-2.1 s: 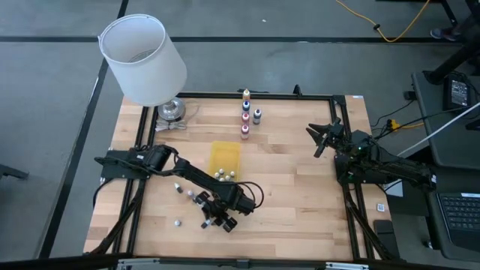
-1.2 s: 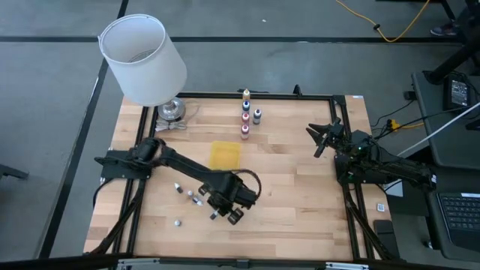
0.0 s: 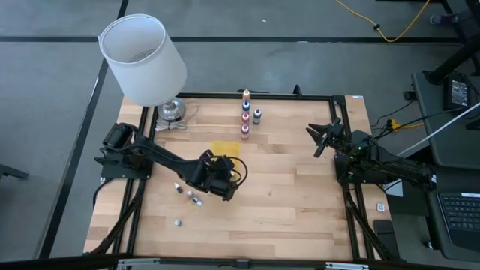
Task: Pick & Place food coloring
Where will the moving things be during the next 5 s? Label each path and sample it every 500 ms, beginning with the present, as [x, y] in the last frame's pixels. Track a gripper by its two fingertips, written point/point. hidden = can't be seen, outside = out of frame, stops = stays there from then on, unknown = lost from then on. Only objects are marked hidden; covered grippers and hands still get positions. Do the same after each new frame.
robot's left gripper: [228, 165]/[230, 167] [228, 166]/[229, 168] [227, 168]/[230, 172] [219, 166]/[224, 174] [188, 180]/[196, 188] [187, 190]/[196, 196] [187, 190]/[195, 195] [187, 191]/[191, 193] [190, 188]/[193, 189] [209, 171]/[211, 173] [214, 173]/[215, 175]

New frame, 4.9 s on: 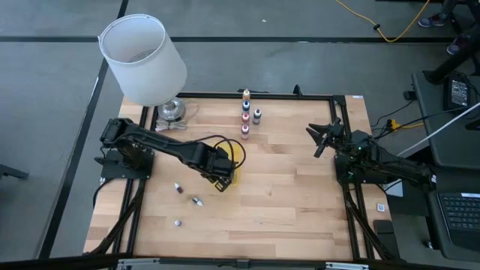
robot's left gripper: [213, 172]/[215, 174] [213, 177]/[215, 179] [214, 178]/[215, 180] [213, 175]/[217, 180] [208, 176]/[214, 182] [174, 181]/[182, 186] [172, 188]/[181, 189] [172, 186]/[181, 185] [177, 186]/[185, 183] [172, 188]/[180, 186] [172, 189]/[180, 186]

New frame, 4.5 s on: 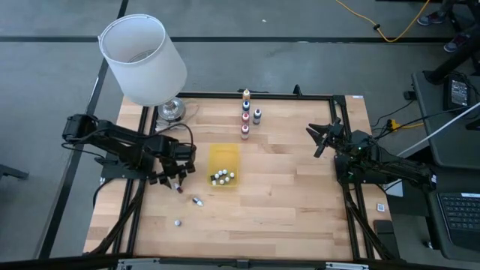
robot's left gripper: [172, 188]/[180, 186] [172, 189]/[180, 186] [175, 187]/[180, 185] [182, 181]/[184, 180] [200, 168]/[202, 168] [213, 161]/[214, 162] [231, 163]/[232, 164] [233, 162]/[234, 164] [231, 163]/[232, 165] [232, 166]/[233, 168] [232, 167]/[234, 170]

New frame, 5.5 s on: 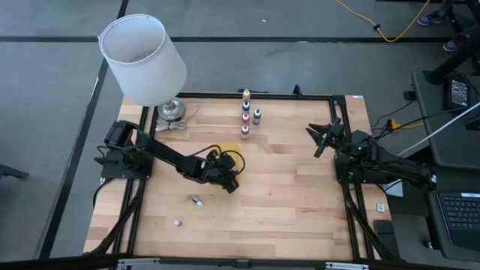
robot's left gripper: [233, 165]/[237, 171] [229, 161]/[234, 169] [208, 185]/[207, 195] [202, 189]/[197, 198] [202, 202]/[195, 210] [204, 198]/[197, 205] [203, 198]/[198, 203] [200, 200]/[196, 204] stops

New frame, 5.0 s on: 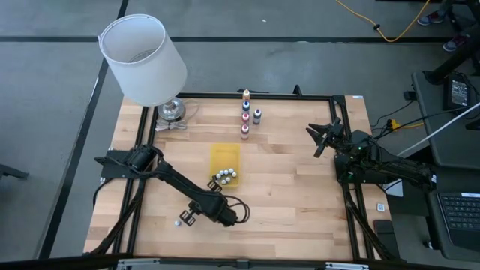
small purple food coloring bottle: hidden hidden hidden hidden hidden [223, 160] [219, 163] [215, 166] stops
robot's left gripper: [197, 200]/[196, 202] [204, 202]/[202, 204] [228, 183]/[227, 185] [239, 157]/[239, 160] [235, 149]/[235, 152] [227, 158]/[228, 160] [221, 163]/[222, 165] [217, 166]/[217, 169] stops

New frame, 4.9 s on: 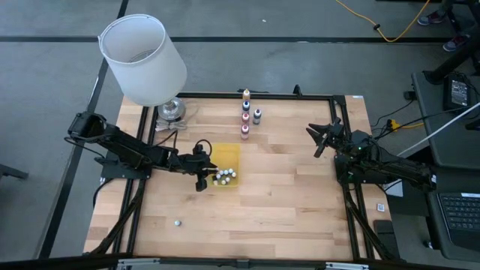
robot's left gripper: [217, 169]/[218, 172] [217, 169]/[218, 173] [218, 167]/[218, 173] [196, 167]/[199, 176] [176, 188]/[183, 195] [176, 212]/[184, 218] [175, 218]/[183, 225] [174, 220]/[180, 225] [176, 222]/[178, 224] [187, 207]/[188, 210] [207, 180]/[207, 183]

